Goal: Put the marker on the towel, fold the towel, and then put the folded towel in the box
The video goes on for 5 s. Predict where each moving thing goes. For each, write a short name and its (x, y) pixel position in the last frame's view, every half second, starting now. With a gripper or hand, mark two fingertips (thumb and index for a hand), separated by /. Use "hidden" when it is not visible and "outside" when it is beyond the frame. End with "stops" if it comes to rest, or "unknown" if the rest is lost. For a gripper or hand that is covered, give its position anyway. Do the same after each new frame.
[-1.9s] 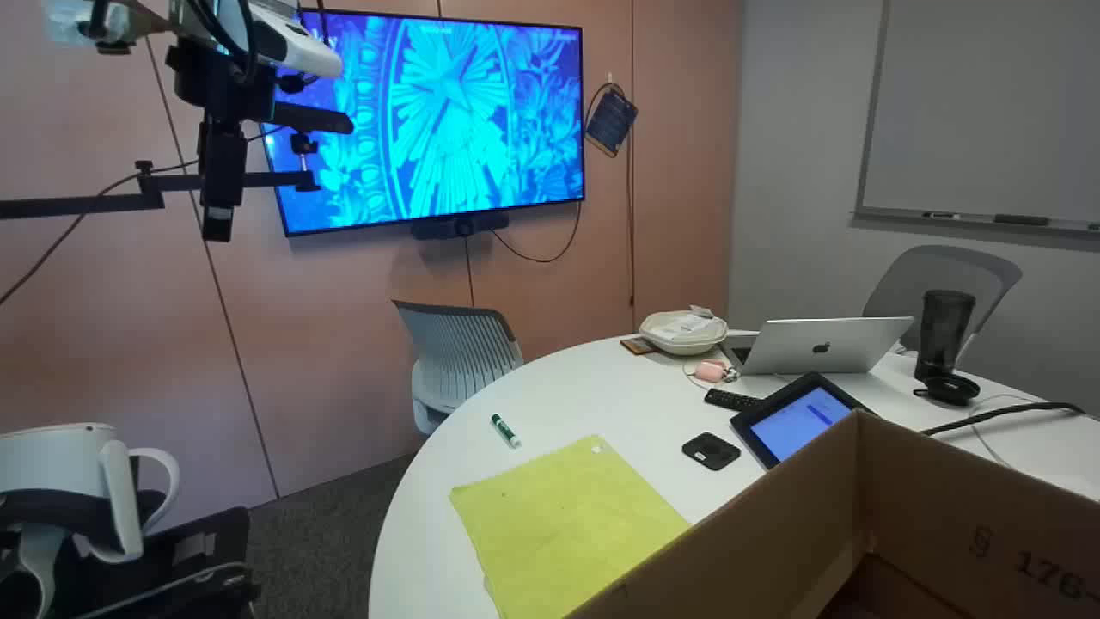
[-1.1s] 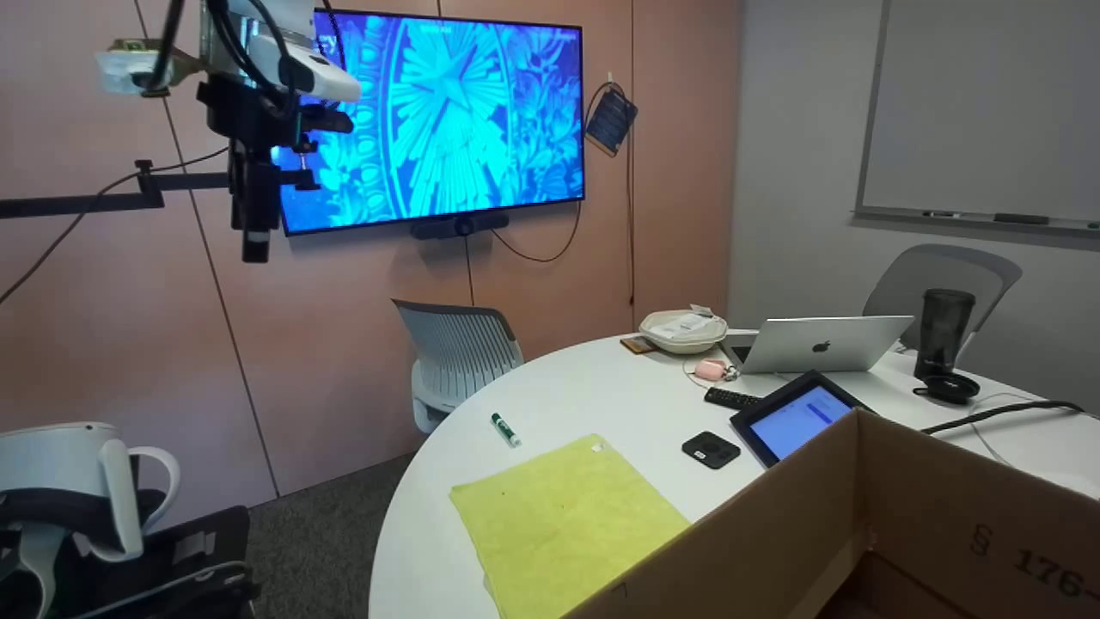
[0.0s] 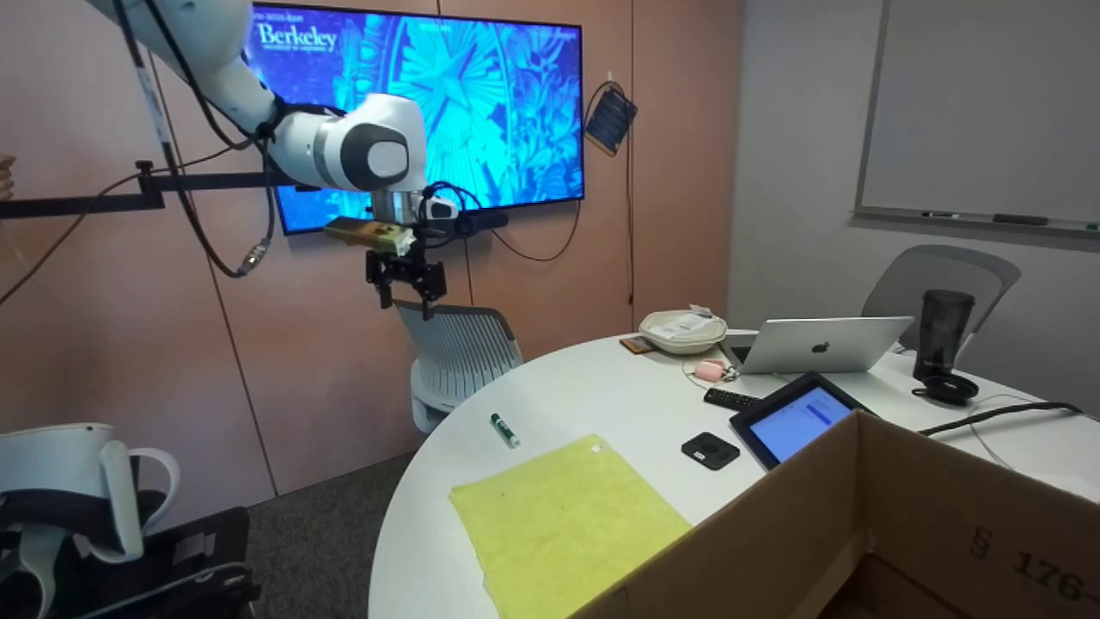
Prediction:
operator's hand: (3, 162)/(14, 160) (25, 213)/(42, 211) (40, 252)/(61, 248) (51, 281)/(72, 277) (74, 310)/(95, 307) outside outside (97, 350)/(116, 348) (83, 354)/(101, 351) (71, 358)/(88, 354) outside
gripper: (430, 318)/(391, 308) (453, 340)/(413, 332) (484, 372)/(442, 368) (500, 397)/(459, 395) (512, 411)/(471, 413) (517, 423)/(477, 425) (527, 424)/(487, 426) (537, 421)/(497, 423) (536, 431)/(501, 433) (526, 435)/(515, 436) (521, 440)/(513, 440)

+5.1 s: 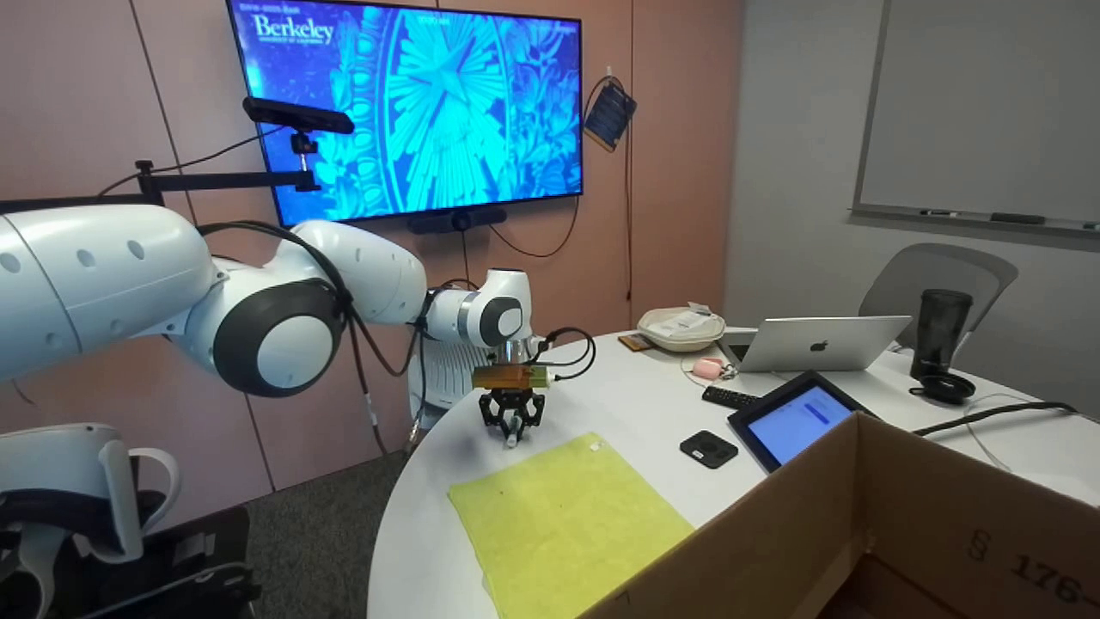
green and white marker: (512, 430) (532, 409) (542, 417) (554, 446) (560, 506) (535, 536) (531, 533) (543, 515) (559, 501) (567, 515) (571, 524)
gripper: (520, 441)/(512, 441) (539, 423)/(531, 424) (555, 430)/(546, 430) (562, 462)/(553, 461) (568, 516)/(557, 516) (542, 549)/(530, 549) (537, 543)/(526, 544) (548, 526)/(537, 527) (568, 507)/(558, 509) (576, 521)/(566, 523) (580, 532)/(569, 534)

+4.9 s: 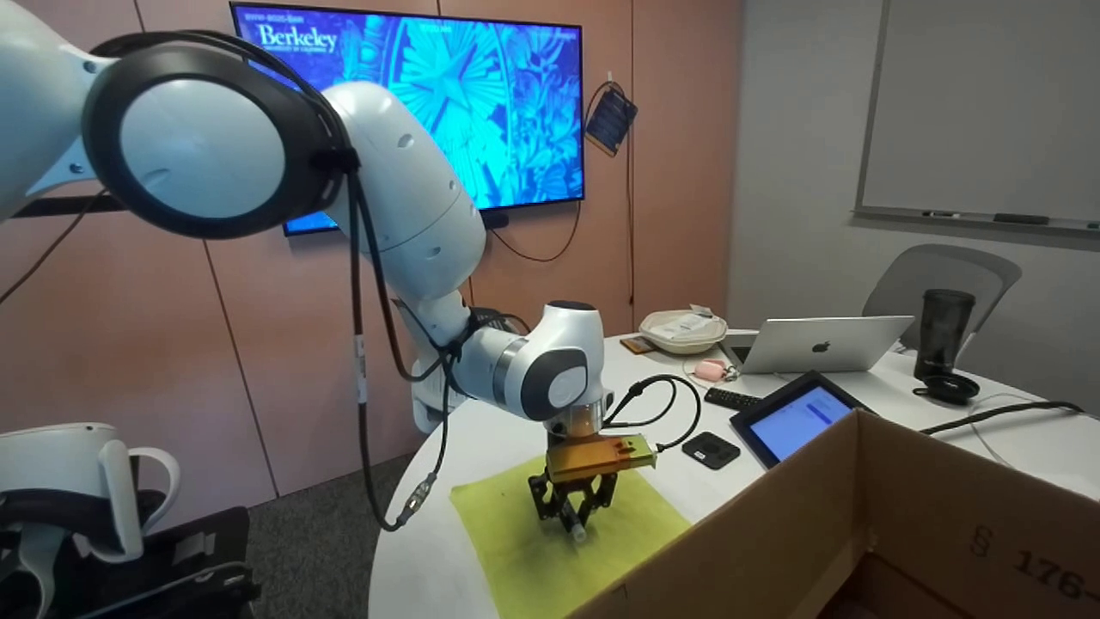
green and white marker: (572, 523) (569, 528) (569, 528) (569, 528) (569, 528) hidden hidden hidden (562, 531) (551, 537) (550, 540)
gripper: (579, 530)/(569, 532) (588, 531)/(560, 536) (602, 520)/(549, 531) (588, 534)/(530, 544) (564, 581)/(499, 584) outside outside outside outside outside outside

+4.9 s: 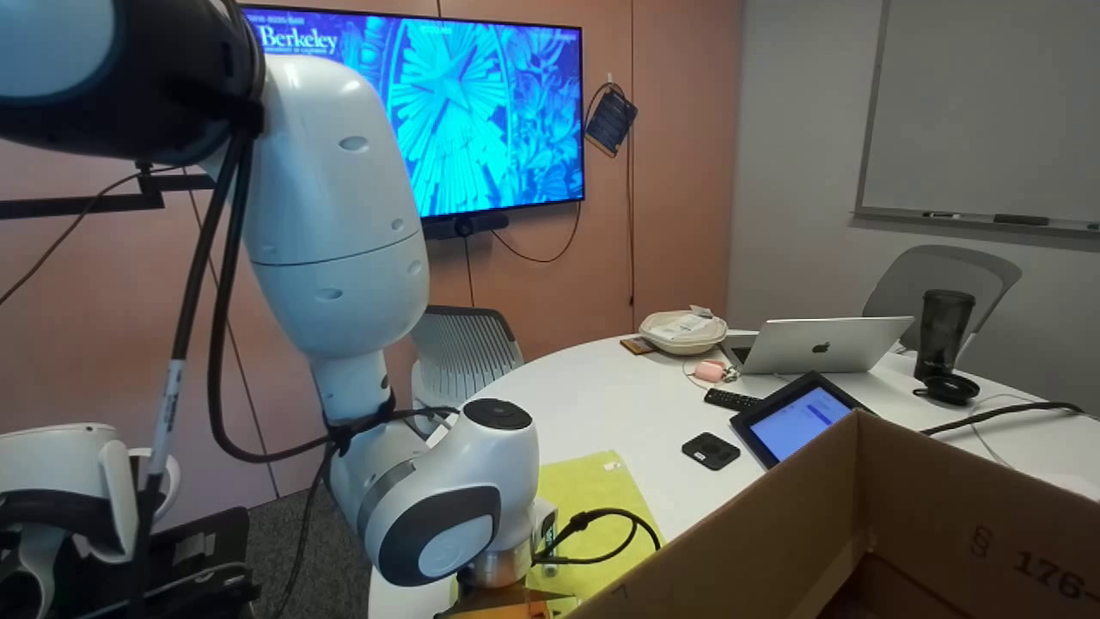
gripper: outside outside outside (463, 588)/(461, 587) (502, 571)/(494, 568) (534, 599)/(488, 575) (541, 605)/(480, 572) (516, 617)/(454, 584) outside/(436, 589) outside/(424, 601) outside/(441, 588)

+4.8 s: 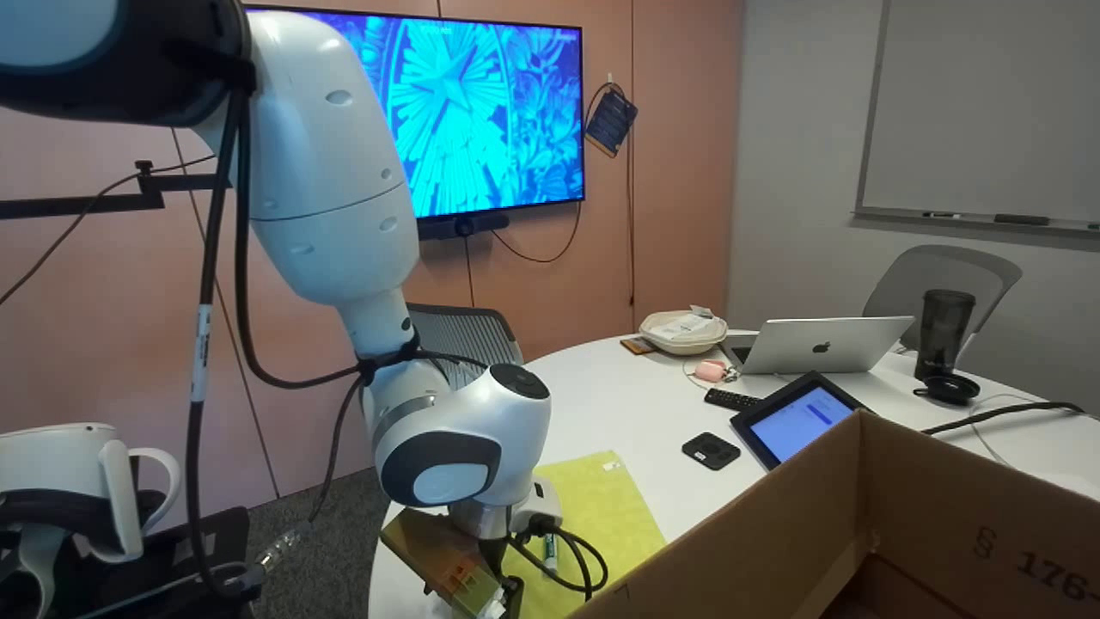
yellow-green towel: (557, 545) (557, 545) (557, 545) (557, 545) (557, 546) (557, 548) (557, 548) (558, 547) (562, 542) (573, 536) (578, 533)
gripper: outside/(432, 592) outside/(445, 593) outside/(447, 570) outside/(446, 587) outside/(458, 611) outside outside outside outside (595, 542)/(595, 541) (615, 545)/(615, 544)

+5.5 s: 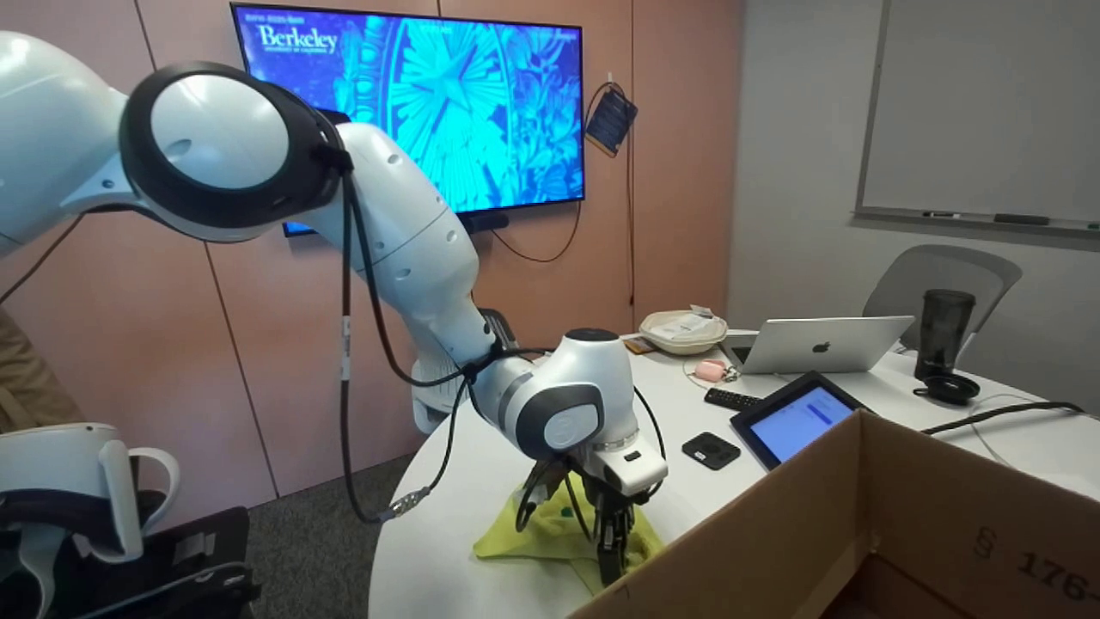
gripper: (623, 573)/(623, 571) (632, 561)/(637, 533) (597, 525)/(600, 482) (529, 539)/(526, 493) (497, 541)/(495, 496) (498, 566)/(499, 519) (502, 579)/(505, 532) (507, 569)/(510, 539) (513, 555)/(514, 551) (530, 534)/(530, 530) (555, 480)/(554, 477)

